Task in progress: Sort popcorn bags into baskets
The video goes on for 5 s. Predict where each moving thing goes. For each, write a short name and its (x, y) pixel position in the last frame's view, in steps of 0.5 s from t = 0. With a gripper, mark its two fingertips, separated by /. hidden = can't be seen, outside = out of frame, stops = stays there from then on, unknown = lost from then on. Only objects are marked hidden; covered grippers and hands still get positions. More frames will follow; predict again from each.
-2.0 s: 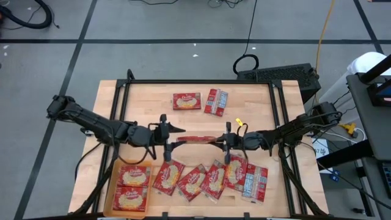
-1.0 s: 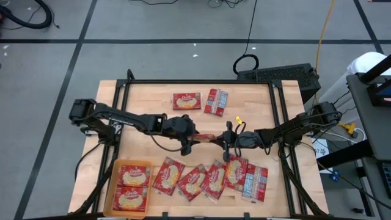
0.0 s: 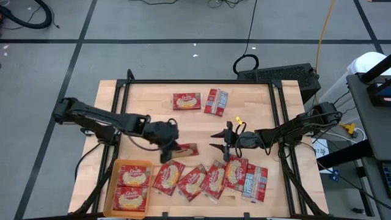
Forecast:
red popcorn bag: (181, 150) (155, 173) (133, 189) (125, 197) (127, 198) (128, 198) stops
robot's left gripper: (180, 149)/(180, 149) (157, 169)/(158, 170) (134, 187)/(134, 188) (125, 194)/(125, 196) (121, 199)/(121, 201) (123, 197)/(122, 199) (126, 194)/(125, 201) (137, 184)/(136, 189) (135, 176)/(136, 182) (136, 185)/(136, 186) (137, 189)/(137, 190)

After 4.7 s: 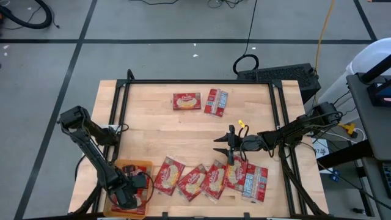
red popcorn bag: (236, 172) (236, 172) (236, 172) (236, 172) (236, 172) (236, 172) (236, 178) (228, 168) (220, 158) (211, 148) (190, 137)
robot's left gripper: (137, 189)/(137, 190) (136, 187)/(136, 188) (153, 151)/(154, 152) (169, 137)/(170, 138) (185, 141)/(185, 142) (192, 147)/(192, 148) (194, 147)/(194, 148) (199, 148)/(201, 153) (207, 145)/(212, 156) (213, 144)/(213, 146) (187, 133)/(187, 134)
robot's right gripper: (213, 148)/(213, 141) (213, 148)/(213, 141) (206, 142)/(207, 135) (212, 128)/(214, 122) (230, 159)/(230, 152) (230, 160)/(231, 150) (229, 162)/(229, 160) (217, 155)/(217, 155) (212, 143)/(212, 143) (210, 137)/(210, 137) (212, 137)/(213, 132)

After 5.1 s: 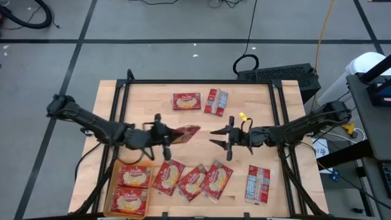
red popcorn bag: (185, 134) (178, 136) (180, 140) (186, 149) (197, 153) (202, 155) (200, 156) (180, 162) (145, 171) (132, 173) (131, 176)
robot's left gripper: (183, 132)/(184, 133) (178, 133)/(178, 134) (178, 137)/(178, 139) (168, 133)/(168, 143) (187, 136)/(188, 146) (204, 144)/(203, 154) (200, 150)/(200, 151) (178, 160)/(178, 160) (138, 171)/(139, 172) (127, 175)/(128, 176) (127, 172)/(129, 175)
robot's right gripper: (209, 139)/(210, 133) (195, 149)/(196, 140) (184, 148)/(184, 143) (197, 152)/(197, 152) (209, 156)/(209, 155) (213, 156)/(213, 155) (212, 154)/(212, 153) (207, 153)/(207, 146) (206, 153)/(206, 146) stops

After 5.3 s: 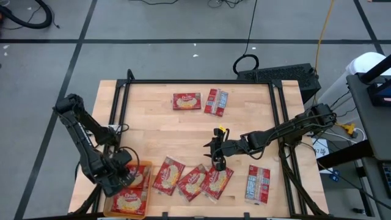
red popcorn bag: (216, 180) (216, 180) (216, 180) (216, 180) (216, 180) (216, 180) (216, 181) (213, 170) (209, 157) (200, 152) (176, 161)
robot's left gripper: (123, 165)/(128, 170) (122, 162)/(127, 168) (142, 151)/(144, 155) (164, 146)/(166, 151) (185, 160)/(185, 165) (195, 161)/(196, 166) (196, 158)/(197, 163) (196, 155)/(198, 160) (202, 150)/(203, 156) (200, 149)/(202, 155) (177, 157)/(177, 157)
robot's right gripper: (204, 154)/(204, 146) (204, 154)/(203, 146) (203, 154)/(203, 146) (204, 159)/(204, 151) (213, 167)/(212, 160) (215, 167)/(213, 157) (215, 172)/(212, 166) (215, 163)/(215, 163) (215, 149)/(215, 149) (213, 144)/(213, 144) (213, 152)/(213, 149)

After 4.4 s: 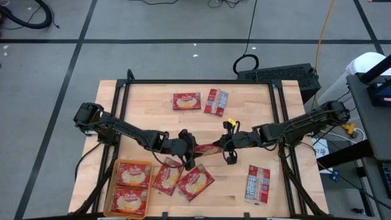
red popcorn bag: (205, 150) (181, 159) (157, 169) (134, 178) (131, 188) (128, 198) (126, 203) (127, 202) stops
robot's left gripper: (201, 147)/(202, 154) (185, 154)/(185, 154) (147, 167)/(147, 168) (127, 177)/(127, 177) (122, 195)/(122, 196) (124, 202)/(124, 203) (121, 198)/(123, 204) (120, 190)/(123, 199) (127, 188)/(127, 191) (157, 162)/(157, 163) (176, 150)/(177, 154)
robot's right gripper: (213, 144)/(213, 144) (213, 149)/(213, 148) (214, 156)/(213, 152) (215, 156)/(214, 152) (215, 156)/(214, 152) (215, 156)/(214, 152) (214, 156)/(214, 152) (214, 156)/(214, 152) (214, 156)/(214, 152) (225, 163)/(225, 159) (251, 166)/(253, 159)

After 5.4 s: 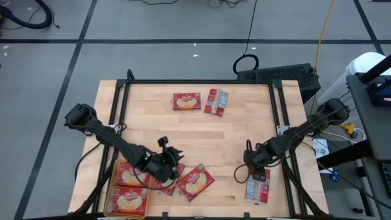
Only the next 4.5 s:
red popcorn bag with blue back label: (258, 185) (253, 183) (236, 167) (223, 151) (220, 143) (214, 139) (206, 143) (202, 148) (201, 144) (203, 138)
robot's left gripper: (183, 152)/(184, 155) (188, 146)/(189, 150) (203, 148)/(204, 151) (210, 147)/(213, 153) (216, 142)/(217, 145) (210, 137)/(210, 137) (200, 153)/(200, 153) (197, 156)/(197, 156) (195, 152)/(195, 152) (193, 146)/(193, 150)
robot's right gripper: (255, 173)/(256, 164) (248, 172)/(248, 172) (224, 153)/(224, 153) (218, 138)/(218, 138) (217, 137)/(217, 137) (223, 134)/(224, 131) (225, 140)/(226, 135) (219, 151)/(219, 145) (204, 151)/(204, 146) (204, 142)/(204, 141)

